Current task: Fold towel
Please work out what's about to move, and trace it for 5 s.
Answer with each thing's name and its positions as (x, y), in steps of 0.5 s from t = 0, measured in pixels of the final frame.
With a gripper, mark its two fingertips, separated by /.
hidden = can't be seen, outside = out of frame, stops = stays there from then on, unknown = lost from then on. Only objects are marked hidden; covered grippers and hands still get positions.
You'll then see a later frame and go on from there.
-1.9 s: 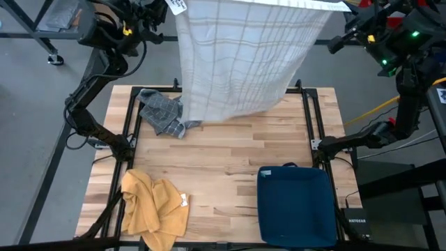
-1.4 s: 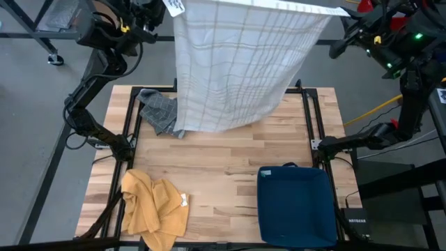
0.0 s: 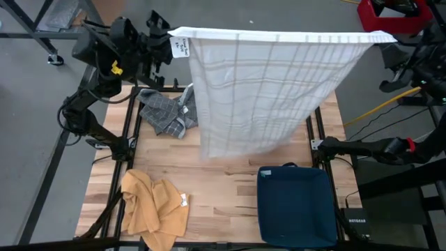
white checked towel: (265, 84) (265, 90) (252, 90) (244, 86) (241, 100) (240, 118) (239, 124) stops
robot's left gripper: (177, 27)/(177, 27) (195, 34)/(195, 34) (195, 22)/(195, 22) (201, 20)/(201, 20) (207, 53)/(207, 53) (204, 90)/(204, 90) (200, 114)/(200, 114) (198, 129)/(198, 129) (200, 136)/(200, 136) (196, 134)/(196, 134) (193, 125)/(193, 125)
robot's right gripper: (379, 28)/(379, 28) (361, 43)/(361, 42) (323, 41)/(323, 41) (318, 34)/(318, 34) (309, 68)/(309, 68) (306, 98)/(306, 98) (307, 121)/(307, 121) (309, 124)/(309, 124) (305, 119)/(305, 119) (298, 116)/(298, 116) (289, 122)/(289, 122)

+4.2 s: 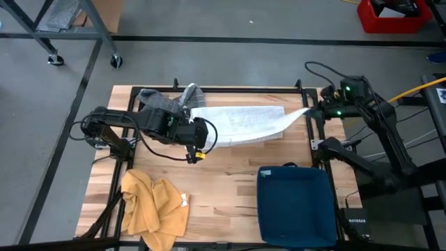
robot's left gripper: (200, 136)/(200, 136) (193, 129)/(193, 129) (193, 120)/(193, 120) (191, 115)/(191, 115) (195, 109)/(195, 109) (191, 103)/(191, 103) (188, 92)/(191, 96) (181, 87)/(185, 90) (185, 97)/(189, 100) (190, 113)/(194, 118) (186, 133)/(189, 137)
robot's right gripper: (300, 112)/(300, 112) (295, 116)/(295, 116) (287, 123)/(287, 123) (287, 122)/(287, 122) (289, 116)/(289, 116) (285, 114)/(285, 114) (288, 110)/(292, 107) (284, 115)/(288, 112) (282, 123)/(285, 120) (282, 126)/(285, 123) (280, 130)/(283, 127)

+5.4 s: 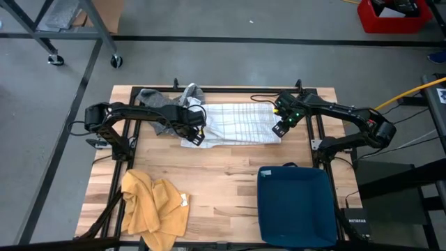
white checked towel: (232, 125) (232, 125) (231, 125) (228, 129) (226, 130) stops
robot's left gripper: (188, 133)/(193, 136) (191, 136)/(194, 138) (192, 139)/(193, 139) (184, 141)/(184, 141) (183, 139)/(183, 139) (183, 139)/(183, 139) (183, 139)/(183, 139) (184, 141)/(184, 141) (184, 142)/(184, 142) (184, 142)/(184, 142) (178, 143)/(178, 143)
robot's right gripper: (280, 130)/(283, 127) (280, 130)/(283, 127) (280, 130)/(283, 127) (280, 130)/(283, 127) (273, 125)/(275, 122) (269, 118)/(272, 116) (267, 122)/(273, 121) (268, 116)/(274, 116) (265, 120)/(271, 121) (264, 118)/(268, 118) (268, 119)/(269, 119)

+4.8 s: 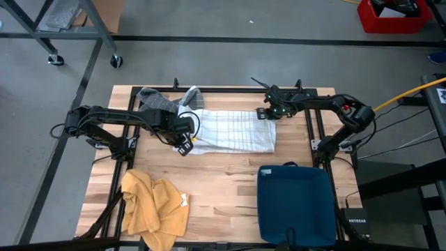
robot's left gripper: (182, 142)/(182, 142) (176, 145)/(176, 145) (174, 146)/(175, 146) (174, 144)/(176, 147) (174, 144)/(176, 147) (176, 144)/(178, 146) (178, 144)/(180, 146) (180, 142)/(182, 144) (190, 140)/(192, 142) (194, 145)/(196, 147) (206, 145)/(208, 147)
robot's right gripper: (267, 117)/(267, 117) (269, 119)/(270, 119) (270, 119)/(271, 118) (268, 119)/(272, 118) (268, 119)/(272, 118) (269, 118)/(273, 118) (269, 118)/(273, 118) (269, 118)/(273, 117) (267, 121)/(271, 119) (262, 119)/(265, 117) (268, 126)/(270, 124)

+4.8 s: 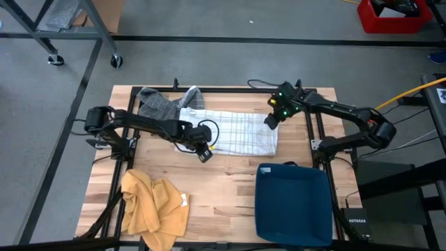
white checked towel: (227, 132) (227, 132) (227, 132) (227, 132) (227, 132) (227, 132) (227, 132) (227, 133) (227, 136) (228, 139) (228, 142)
robot's left gripper: (205, 146)/(207, 148) (206, 141)/(208, 143) (206, 139)/(208, 141) (183, 140)/(185, 142) (189, 140)/(190, 142) (189, 145)/(191, 147) (202, 153)/(203, 156) (202, 137)/(204, 139) (197, 132)/(199, 134) (200, 152)/(201, 154) (211, 156)/(213, 158)
robot's right gripper: (264, 124)/(267, 121) (265, 128)/(268, 125) (264, 130)/(267, 127) (265, 130)/(268, 127) (269, 132)/(273, 130) (272, 133)/(275, 131) (262, 121)/(265, 119) (260, 138)/(263, 136) (266, 138)/(269, 135) (262, 129)/(265, 127) (251, 126)/(255, 124)

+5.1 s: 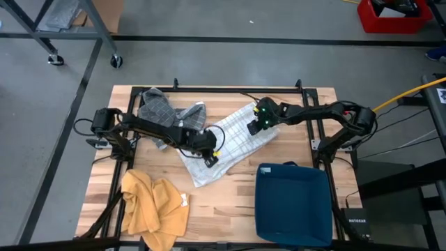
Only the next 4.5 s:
white checked towel: (228, 142) (228, 142) (229, 141) (229, 141) (229, 141) (228, 144) (229, 150) stops
robot's left gripper: (212, 149)/(214, 152) (205, 130)/(207, 133) (202, 135)/(204, 137) (207, 149)/(209, 152) (205, 137)/(207, 139) (206, 148)/(208, 150) (211, 168)/(212, 170) (217, 151)/(218, 154) (215, 134)/(216, 136) (205, 135)/(206, 139)
robot's right gripper: (249, 128)/(252, 127) (257, 139)/(260, 137) (263, 133)/(266, 130) (249, 125)/(251, 123) (266, 136)/(270, 133) (265, 130)/(268, 127) (251, 126)/(254, 123) (243, 124)/(245, 121) (250, 126)/(252, 123) (258, 144)/(260, 141)

